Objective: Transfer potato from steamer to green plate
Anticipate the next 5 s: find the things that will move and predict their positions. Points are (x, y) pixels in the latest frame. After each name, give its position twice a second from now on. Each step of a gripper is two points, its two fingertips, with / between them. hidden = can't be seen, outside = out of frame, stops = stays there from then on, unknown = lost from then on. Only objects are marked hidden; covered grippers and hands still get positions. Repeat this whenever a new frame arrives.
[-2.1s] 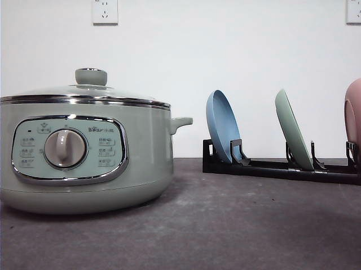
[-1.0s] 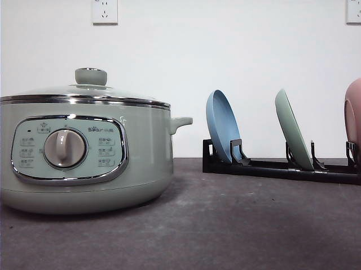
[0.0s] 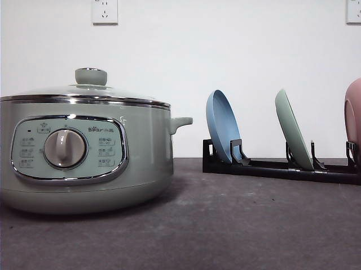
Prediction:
green plate: (294, 130) (294, 130) (294, 130) (294, 130) (294, 130) (294, 130) (294, 130) (294, 130) (295, 122) (303, 66) (309, 32)
right gripper: outside outside outside outside (284, 6)/(315, 22) (272, 53)/(301, 64) (272, 71)/(295, 77) (273, 87)/(289, 89) (275, 93)/(284, 90) (277, 49)/(285, 47) outside

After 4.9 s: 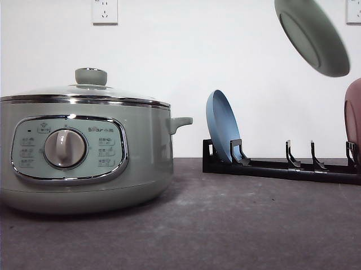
green plate: (312, 33) (302, 29) (293, 107) (285, 183) (280, 205) (281, 213) stops
right gripper: outside outside outside (259, 191)/(263, 183) (249, 222)/(254, 211) (240, 226)/(261, 195) (213, 61)/(239, 62) outside outside outside outside

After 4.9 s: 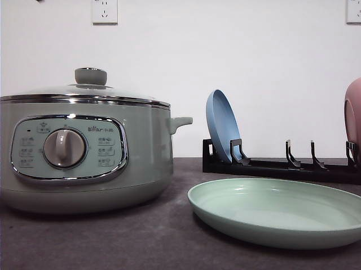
glass steamer lid: (86, 92) (86, 92) (86, 92) (86, 92) (86, 92) (77, 80) (49, 54) (19, 48) (3, 45) stops
left gripper: outside outside (77, 83)/(112, 78) (79, 82)/(109, 80) (80, 82)/(107, 81) (70, 67)/(98, 66) (44, 37)/(74, 37) outside outside outside outside
right gripper: outside outside outside outside outside outside outside outside (186, 11)/(189, 16) (99, 34)/(135, 54) (68, 88)/(114, 101)

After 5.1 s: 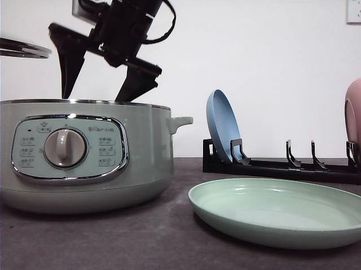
glass steamer lid: (1, 46) (1, 46) (1, 46) (1, 46) (3, 43) (8, 37) (16, 32) (28, 29) (44, 27) (60, 25) (71, 49)
orange-brown potato: hidden hidden hidden (98, 107) (144, 6) (214, 13) (270, 81) (281, 146) (281, 169) (282, 192) (283, 196)
left gripper: outside outside outside outside outside outside (3, 16)/(30, 11) (11, 14)/(38, 9) outside outside outside
right gripper: (64, 101)/(112, 110) (66, 133)/(113, 140) (77, 145)/(104, 148) (80, 107)/(109, 110) (126, 0)/(160, 4) outside (259, 93)/(305, 90) (257, 139)/(302, 139) (251, 140)/(301, 144) (245, 141)/(300, 149) (255, 101)/(310, 113)

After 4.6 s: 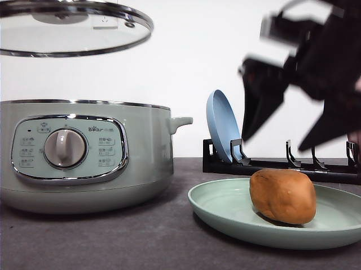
glass steamer lid: (63, 24) (73, 56) (83, 87) (84, 89) (85, 90) stops
left gripper: outside outside (77, 76)/(105, 74) (78, 78)/(107, 77) (77, 73)/(107, 71) (74, 64)/(106, 59) (71, 56)/(105, 49) outside outside outside outside
right gripper: (244, 141)/(300, 150) (258, 91)/(313, 103) (272, 41)/(325, 56) (272, 42)/(326, 57) (273, 43)/(327, 58) (274, 45)/(328, 59) (270, 42)/(323, 61) (248, 24)/(294, 64) (268, 41)/(276, 49) (268, 41)/(275, 47) (269, 40)/(274, 46)

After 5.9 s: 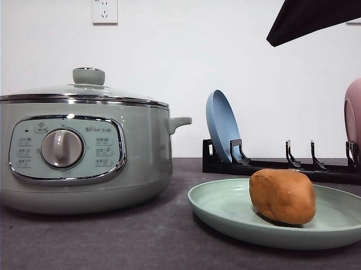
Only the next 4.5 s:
right gripper: (269, 40)/(274, 46) (269, 40)/(274, 46) (269, 40)/(274, 46) (269, 40)/(274, 46) (269, 40)/(274, 46) (297, 20)/(302, 25) outside outside outside outside

